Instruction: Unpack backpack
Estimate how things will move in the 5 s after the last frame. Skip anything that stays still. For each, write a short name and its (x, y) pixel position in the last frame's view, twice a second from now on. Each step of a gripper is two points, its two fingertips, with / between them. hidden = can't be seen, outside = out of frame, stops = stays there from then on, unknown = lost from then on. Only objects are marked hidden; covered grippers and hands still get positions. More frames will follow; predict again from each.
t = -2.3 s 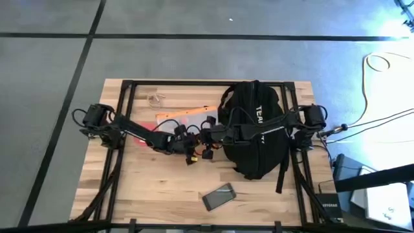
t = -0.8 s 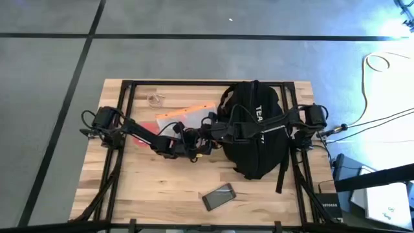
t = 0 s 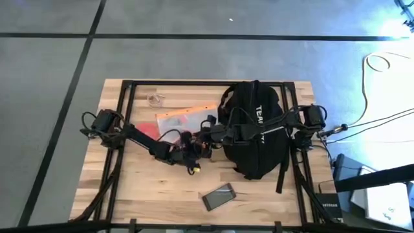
left gripper: (205, 142)/(208, 146) (204, 134)/(207, 139) (204, 134)/(207, 139) (202, 136)/(207, 144) (200, 138)/(207, 148) (181, 138)/(192, 152) (154, 135)/(166, 149) (143, 131)/(156, 145) (143, 128)/(155, 143) (144, 130)/(154, 145) (146, 132)/(153, 147)

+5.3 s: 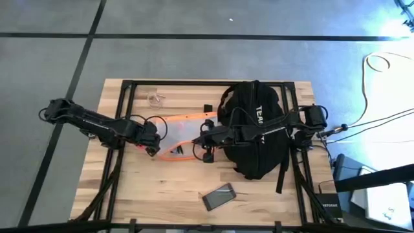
flat pink item: (146, 137) (146, 138) (146, 139) (145, 140) (145, 141) (146, 143) (149, 147) (173, 158) (183, 163) (186, 163) (188, 156)
left gripper: (146, 133)/(152, 148) (147, 135)/(152, 148) (148, 138)/(151, 148) (148, 141)/(150, 147) (148, 143)/(149, 146) (149, 146)/(150, 148) (151, 150)/(153, 153) (171, 161)/(173, 164) (181, 165)/(183, 168) (187, 164)/(188, 167) (189, 158)/(190, 161)
right gripper: (191, 140)/(191, 142) (191, 140)/(191, 142) (191, 140)/(191, 142) (191, 140)/(191, 142) (192, 140)/(192, 142) (193, 137)/(192, 141) (193, 132)/(192, 139) (192, 128)/(189, 143) (193, 135)/(192, 153) (195, 146)/(197, 164) (196, 157)/(197, 174)

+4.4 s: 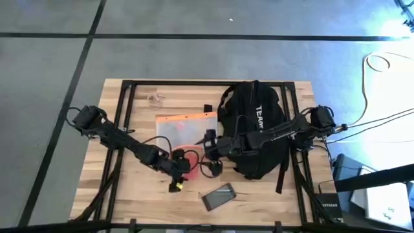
flat pink item: (186, 164) (188, 158) (188, 151) (188, 146) (186, 147) (185, 149) (185, 149) (185, 150) (185, 150) (184, 146) (182, 142)
left gripper: (186, 166)/(188, 168) (188, 160)/(190, 162) (189, 154)/(190, 157) (188, 149)/(190, 151) (188, 144)/(191, 153) (188, 140)/(193, 152) (190, 143)/(194, 156) (192, 145)/(196, 158) (193, 145)/(197, 159) (195, 148)/(199, 162) (196, 151)/(202, 165)
right gripper: (195, 144)/(197, 162) (196, 155)/(197, 172) (196, 161)/(197, 176) (195, 157)/(195, 170) (194, 155)/(194, 166) (193, 154)/(194, 164) (208, 156)/(209, 162) (212, 151)/(213, 157) (212, 150)/(213, 154) (207, 145)/(208, 148) (199, 138)/(200, 141)

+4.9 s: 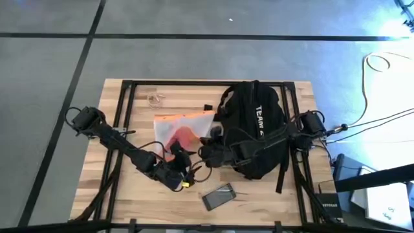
left gripper: (197, 152)/(202, 166) (196, 149)/(200, 162) (195, 147)/(201, 160) (190, 143)/(200, 153) (190, 143)/(197, 148) (192, 144)/(195, 145) (190, 144)/(193, 145) (187, 145)/(190, 145) (184, 145)/(187, 145) (187, 147)/(190, 148) (193, 149)/(195, 151)

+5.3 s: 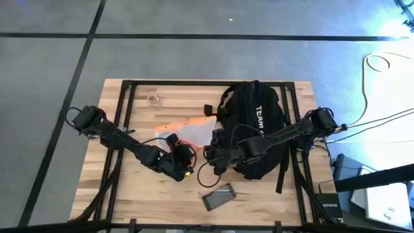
left gripper: (191, 148)/(193, 150) (188, 146)/(194, 156) (187, 144)/(195, 157) (192, 156)/(198, 171) (192, 156)/(198, 171) (191, 153)/(196, 167) (190, 147)/(197, 159) (191, 145)/(197, 153) (192, 150)/(195, 153) (189, 150)/(192, 153) (186, 150)/(189, 152)

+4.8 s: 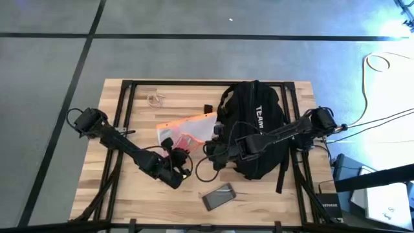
translucent pouch with orange trim: (187, 137) (187, 137) (188, 136) (190, 133) (191, 132) (191, 130) (191, 128) (190, 126) (190, 127) (189, 131) (189, 138)
flat pink item: (181, 144) (182, 145) (182, 144) (181, 141) (179, 140) (177, 137) (177, 134) (177, 130) (177, 131) (176, 135) (173, 138)
left gripper: (187, 150)/(190, 152) (186, 149)/(188, 151) (184, 149)/(186, 151) (182, 150)/(184, 152) (168, 150)/(174, 155) (152, 146)/(162, 155) (147, 142)/(158, 154) (148, 138)/(158, 154) (149, 142)/(154, 162) (152, 153)/(159, 162) (160, 148)/(163, 164)
right gripper: (205, 142)/(206, 144) (208, 142)/(209, 144) (211, 143)/(212, 145) (213, 141)/(214, 143) (213, 140)/(214, 142) (213, 139)/(214, 141) (213, 137)/(213, 139) (212, 137)/(213, 138) (212, 137)/(212, 139) (210, 142)/(211, 144) (204, 151)/(206, 157)

